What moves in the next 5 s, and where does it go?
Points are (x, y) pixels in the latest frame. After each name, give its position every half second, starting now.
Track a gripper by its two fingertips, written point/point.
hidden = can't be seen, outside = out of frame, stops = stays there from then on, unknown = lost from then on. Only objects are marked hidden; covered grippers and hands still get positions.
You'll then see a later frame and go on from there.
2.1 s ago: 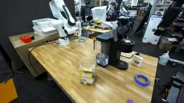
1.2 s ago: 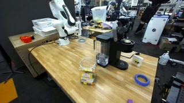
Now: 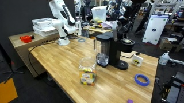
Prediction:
black robot gripper: (122, 24)/(124, 25) (117, 21)/(120, 22) (116, 20)/(118, 21) (113, 20)/(116, 21) (111, 20)/(114, 21) (112, 20)/(114, 21) (113, 20)/(116, 21) (114, 20)/(117, 21) (114, 20)/(116, 21) (112, 21)/(115, 22) (111, 22)/(114, 22)

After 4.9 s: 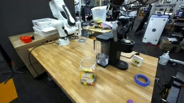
black robot gripper: (112, 22)/(114, 22) (111, 22)/(114, 23) (116, 17)/(118, 18) (116, 16)/(118, 17) (115, 17)/(117, 18) (113, 19)/(115, 19) (112, 19)/(115, 20) (112, 19)/(114, 20) (111, 21)/(114, 21) (111, 22)/(114, 23) (112, 24)/(115, 24)

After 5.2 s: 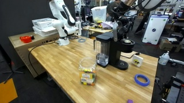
coffee maker lid with grey handle: (120, 31) (120, 31) (122, 32) (124, 34) (125, 37) stops
black robot gripper: (113, 24)/(115, 25) (115, 24)/(117, 25) (118, 25)/(120, 26) (123, 29)/(126, 29) (130, 34)/(133, 35) (130, 35)/(133, 36) (130, 36)/(133, 36) (130, 37)/(133, 37) (131, 37)/(134, 37) stops

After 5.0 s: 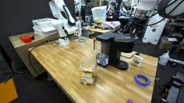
black robot gripper: (132, 37)/(135, 37) (132, 37)/(135, 37) (132, 37)/(134, 37) (132, 36)/(134, 37) (132, 35)/(134, 36) (132, 35)/(135, 36) (133, 35)/(135, 36) (133, 34)/(136, 35) (134, 33)/(136, 33) (134, 31)/(137, 32) (133, 24)/(136, 24)

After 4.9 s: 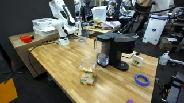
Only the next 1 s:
black robot gripper: (134, 25)/(136, 26) (133, 20)/(135, 21) (133, 19)/(135, 20)

